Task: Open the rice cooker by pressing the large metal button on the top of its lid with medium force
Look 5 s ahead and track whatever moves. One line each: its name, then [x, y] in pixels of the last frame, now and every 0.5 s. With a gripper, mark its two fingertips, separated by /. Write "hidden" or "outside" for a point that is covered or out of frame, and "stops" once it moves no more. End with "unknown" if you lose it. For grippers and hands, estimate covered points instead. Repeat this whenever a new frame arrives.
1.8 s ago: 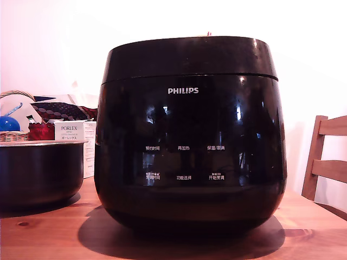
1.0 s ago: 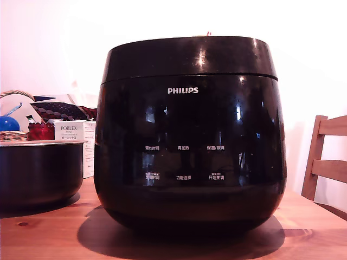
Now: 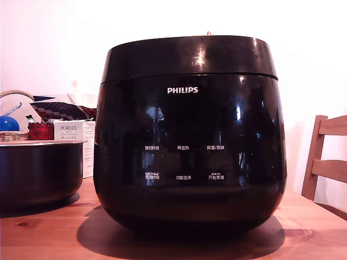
black robot gripper: outside outside outside outside [178, 28]/[176, 30] [187, 34]/[185, 36] [198, 39]/[196, 41] [192, 41]/[190, 42] [182, 43]/[179, 44] [205, 40]/[203, 41] [191, 27]/[189, 30]

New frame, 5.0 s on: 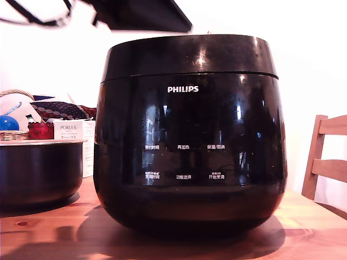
black rice cooker lid: [191, 56] [191, 56] [191, 56] [191, 56] [191, 56] [191, 56] [191, 56] [191, 56] [190, 50] [189, 41] [189, 36]
black robot gripper: [191, 27]/[189, 30] [190, 33]/[188, 35] [190, 37]/[187, 39] [191, 39]/[189, 41] [190, 41]/[188, 43] [186, 41]/[184, 42] [185, 41]/[183, 43] [195, 42]/[193, 43] [201, 28]/[199, 30] outside outside

